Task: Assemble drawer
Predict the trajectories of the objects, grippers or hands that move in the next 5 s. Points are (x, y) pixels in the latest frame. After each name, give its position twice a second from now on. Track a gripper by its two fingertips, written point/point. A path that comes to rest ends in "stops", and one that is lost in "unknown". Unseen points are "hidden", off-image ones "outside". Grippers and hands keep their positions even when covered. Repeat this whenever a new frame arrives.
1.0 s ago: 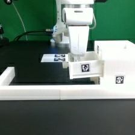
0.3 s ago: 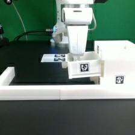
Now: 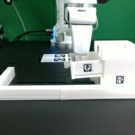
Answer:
white drawer with knob: (86, 64) (88, 65) (89, 65) (89, 65) (89, 65) (89, 65) (89, 65) (89, 64) (90, 64) (91, 64) (94, 63)
gripper: (78, 63)/(78, 63) (79, 63)/(79, 63) (80, 63)/(80, 63) (80, 63)/(80, 61) (81, 59)/(79, 53) (66, 49)/(65, 45) (50, 57)/(50, 51) (55, 65)/(55, 57) (64, 67)/(65, 59) (67, 67)/(68, 59) (69, 67)/(70, 59)

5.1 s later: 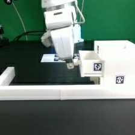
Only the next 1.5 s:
white drawer with knob: (96, 63) (104, 63) (113, 64) (113, 64)
gripper: (71, 67)/(71, 59) (78, 70)/(76, 61) (86, 70)/(85, 62) (81, 71)/(81, 62)

